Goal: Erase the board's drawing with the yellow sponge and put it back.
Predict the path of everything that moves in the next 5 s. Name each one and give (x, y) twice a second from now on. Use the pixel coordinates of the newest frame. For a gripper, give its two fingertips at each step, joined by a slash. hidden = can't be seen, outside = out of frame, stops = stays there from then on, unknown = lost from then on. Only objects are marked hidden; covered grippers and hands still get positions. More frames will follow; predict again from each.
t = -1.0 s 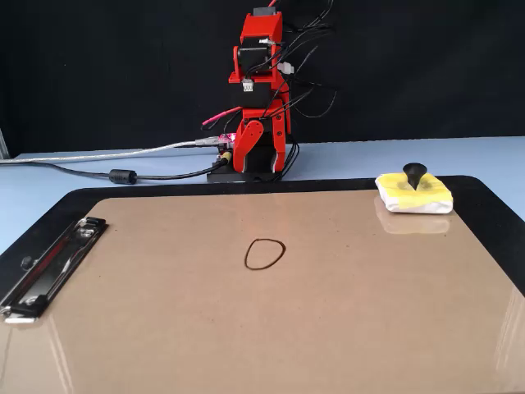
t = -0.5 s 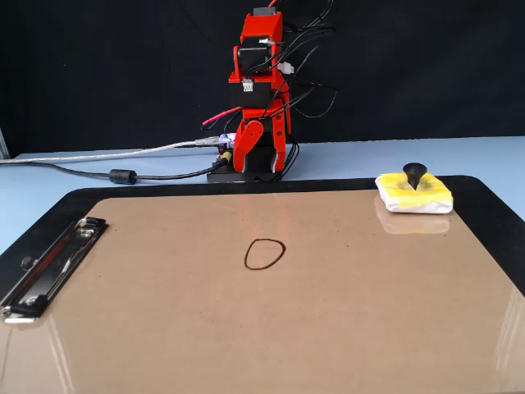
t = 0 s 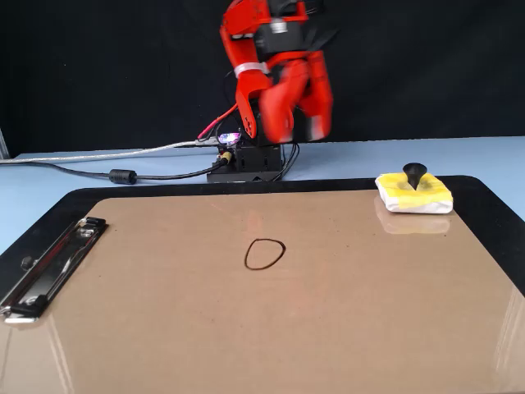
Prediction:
yellow sponge with black knob: (414, 192) (414, 192) (415, 192) (413, 192) (384, 181) (310, 168) (259, 216) (253, 251) (249, 223) (244, 243) (260, 231)
red robot gripper: (283, 143)/(317, 138) (399, 159)/(420, 140) (405, 190)/(425, 172) (421, 192)/(435, 178) (399, 182)/(411, 172) (314, 173)/(329, 167) (249, 224)/(265, 224) (241, 256)/(259, 256) (236, 225)/(252, 225) (230, 244)/(247, 244) (249, 233)/(265, 233)

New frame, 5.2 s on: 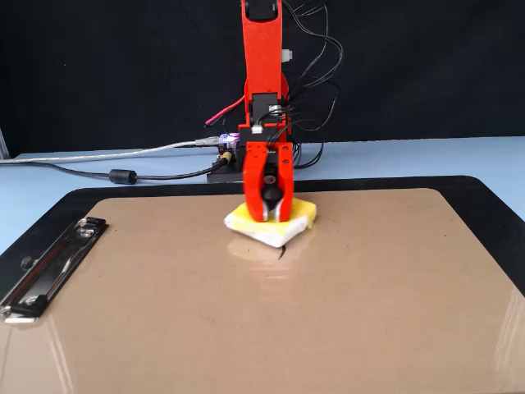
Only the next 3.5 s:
yellow sponge with black knob: (271, 218) (281, 241) (272, 221) (300, 208) (375, 188) (422, 184) (423, 194) (423, 194)
red robot gripper: (263, 221)/(278, 221) (276, 244)/(292, 243) (266, 224)/(280, 223) (299, 209)/(315, 206) (386, 189)/(399, 181) (434, 168)/(449, 154) (357, 160)/(387, 149) (253, 172)/(292, 172)

